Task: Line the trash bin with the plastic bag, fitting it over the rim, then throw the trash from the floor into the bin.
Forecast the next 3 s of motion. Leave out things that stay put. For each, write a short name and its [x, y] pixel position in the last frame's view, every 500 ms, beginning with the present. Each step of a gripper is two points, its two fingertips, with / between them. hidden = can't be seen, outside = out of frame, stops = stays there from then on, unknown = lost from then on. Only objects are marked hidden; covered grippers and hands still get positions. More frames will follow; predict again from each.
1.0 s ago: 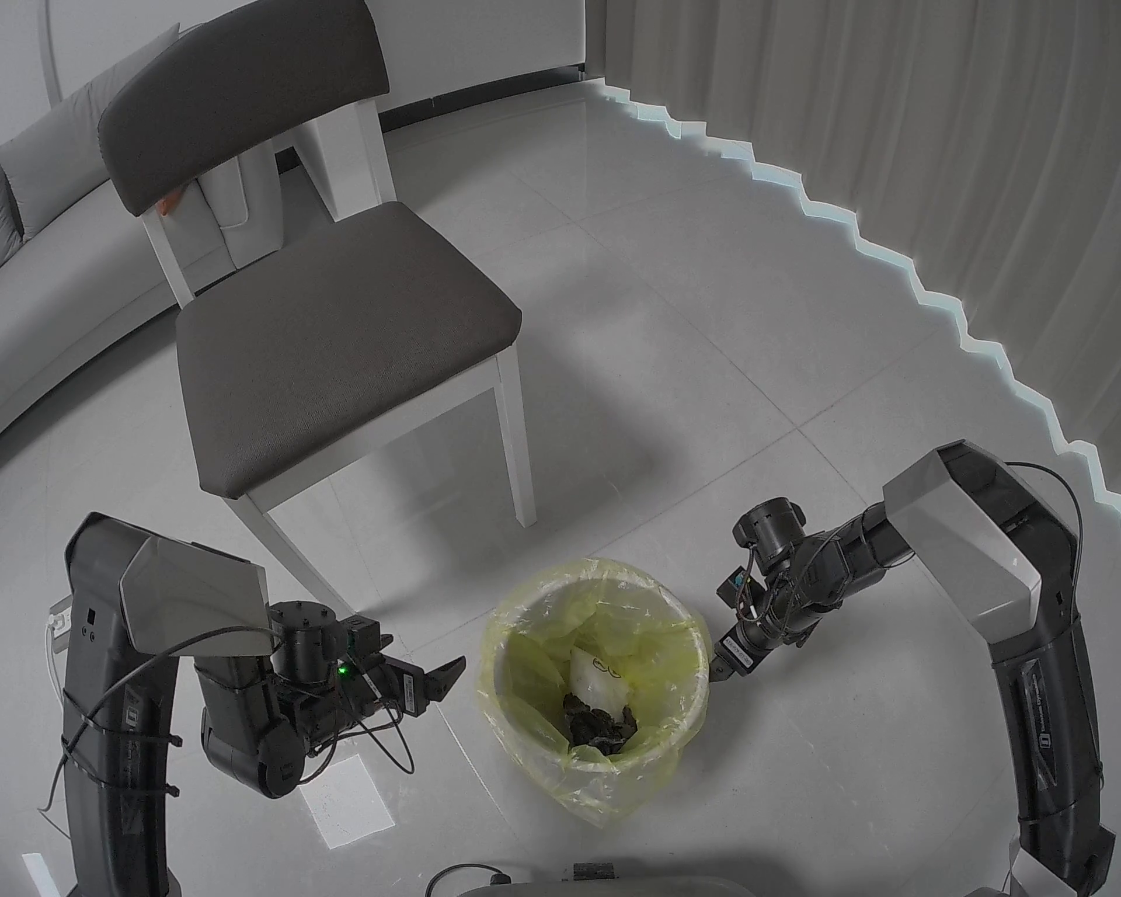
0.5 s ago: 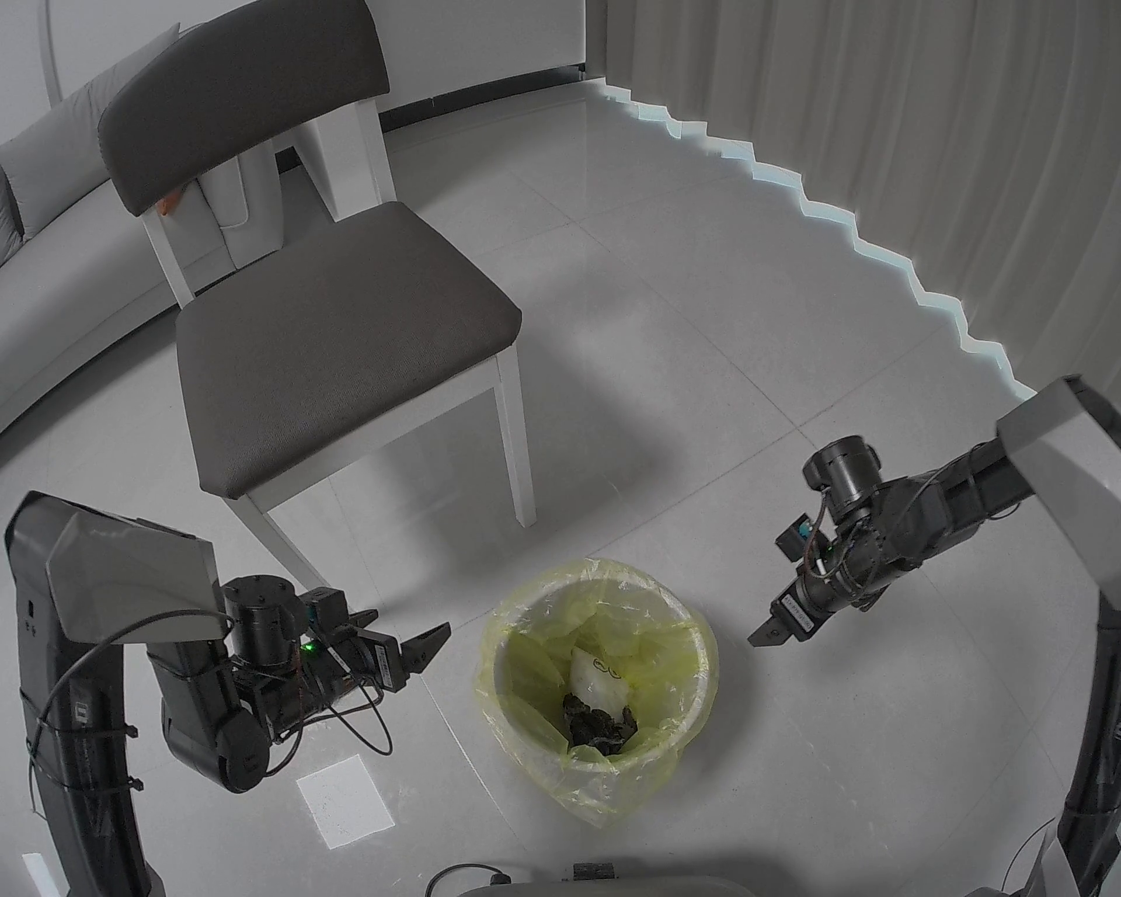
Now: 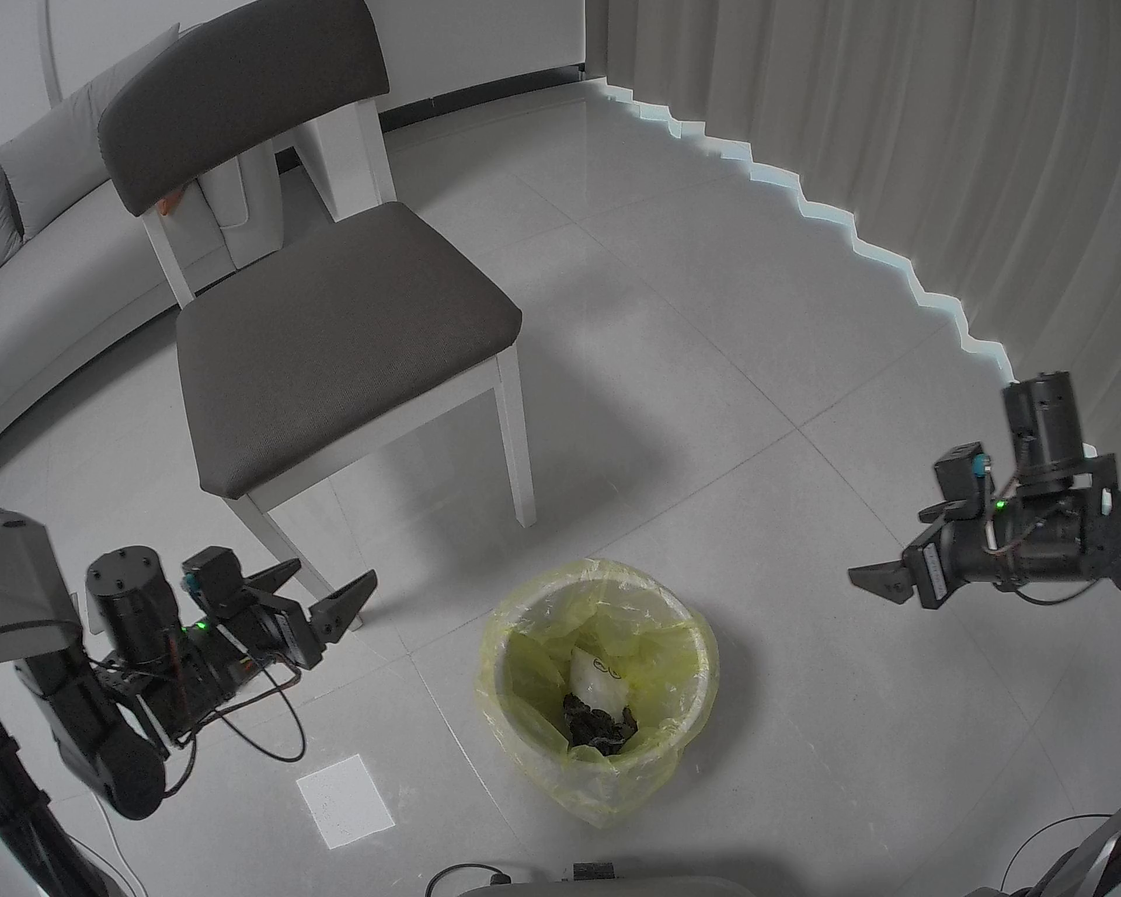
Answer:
robot's left gripper: [301, 567]/[374, 584] [198, 582]/[269, 604] [87, 658]/[146, 710] [71, 740]/[149, 801] [56, 750]/[135, 791] stops
robot's right gripper: [855, 571]/[923, 518] [1031, 582]/[1093, 534] [1119, 679]/outside [1100, 749]/outside [1058, 756]/[1116, 701] [1055, 754]/[1114, 713] [1060, 749]/[1119, 711]

